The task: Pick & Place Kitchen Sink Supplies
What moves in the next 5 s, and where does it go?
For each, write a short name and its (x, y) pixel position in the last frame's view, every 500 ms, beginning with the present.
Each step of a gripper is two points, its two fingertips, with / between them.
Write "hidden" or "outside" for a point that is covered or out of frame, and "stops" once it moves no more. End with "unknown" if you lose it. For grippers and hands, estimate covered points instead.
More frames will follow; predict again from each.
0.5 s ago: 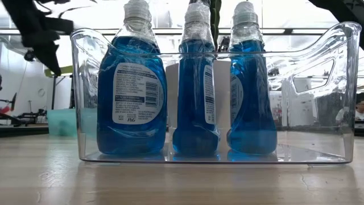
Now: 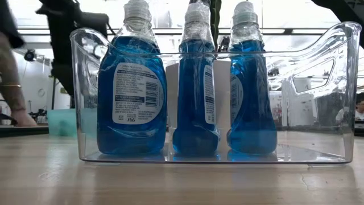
green sponge: (80, 101) (78, 107) (76, 113) (74, 116) (72, 120) (71, 123) stops
robot's left gripper: (72, 91)/(72, 92) (78, 105)/(78, 106) (80, 97)/(82, 99) (97, 70)/(99, 69) outside outside (82, 9)/(82, 9) (73, 4)/(73, 4) (83, 17)/(83, 17) (95, 50)/(95, 49) (97, 56)/(97, 56)
robot's right gripper: outside outside outside outside outside outside outside outside outside (278, 38)/(278, 38) (279, 57)/(279, 57)

